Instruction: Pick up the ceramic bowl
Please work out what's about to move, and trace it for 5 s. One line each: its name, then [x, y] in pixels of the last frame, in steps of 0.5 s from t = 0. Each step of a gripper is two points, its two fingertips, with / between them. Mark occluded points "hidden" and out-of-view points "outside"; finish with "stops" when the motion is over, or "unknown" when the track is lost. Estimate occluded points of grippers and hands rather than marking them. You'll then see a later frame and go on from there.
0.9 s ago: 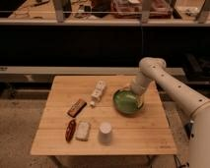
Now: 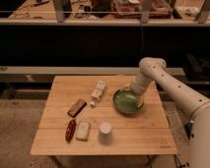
robot's right gripper: [136, 105]/[120, 91] [136, 105]/[120, 91] [136, 105]/[120, 91] [136, 105]/[120, 91] [137, 105]/[121, 91] [141, 106]/[124, 91] [142, 111]/[126, 96] [144, 113]/[128, 100] [144, 113]/[128, 100] [141, 111]/[129, 101] [138, 108]/[134, 104]

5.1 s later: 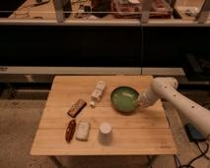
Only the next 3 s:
green ceramic bowl: [125, 100] [125, 99] [125, 98] [125, 98] [125, 97] [125, 95] [126, 90]
robot's right gripper: [138, 108]/[134, 104] [139, 109]/[132, 103] [138, 109]/[130, 102] [137, 109]/[130, 103] [135, 107]/[132, 105] [137, 100]/[135, 99] [138, 95]/[136, 93]

